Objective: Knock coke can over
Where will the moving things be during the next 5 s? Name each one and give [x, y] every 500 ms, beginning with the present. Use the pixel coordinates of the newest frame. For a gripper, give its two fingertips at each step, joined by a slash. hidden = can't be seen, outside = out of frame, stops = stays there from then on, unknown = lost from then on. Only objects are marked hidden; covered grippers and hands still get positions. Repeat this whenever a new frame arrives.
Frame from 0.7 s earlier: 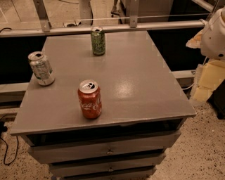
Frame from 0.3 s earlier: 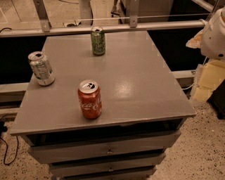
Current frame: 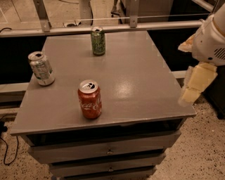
red coke can: [90, 99] [90, 99] [90, 99] [90, 100] [89, 100] [88, 100] [98, 94] [114, 85] [129, 75] [134, 74] [134, 75]
robot gripper: [182, 103]/[179, 48] [151, 108]/[154, 61] [122, 113]/[131, 68] [99, 114]/[110, 73] [84, 111]/[94, 81] [73, 108]/[82, 87] [85, 99]/[92, 82] [102, 90]/[107, 73] [118, 82]/[121, 63] [123, 83]/[124, 64] [125, 86]/[124, 67]

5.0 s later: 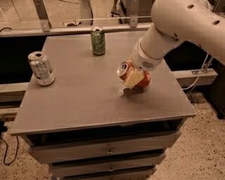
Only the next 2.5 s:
red coke can: [134, 75] [129, 79] [124, 82] [121, 85] stops
robot gripper: [125, 86]/[124, 67] [124, 92]/[122, 64] [122, 97]/[119, 61] [122, 100]/[118, 58] [124, 100]/[121, 54] [153, 93]/[151, 47]

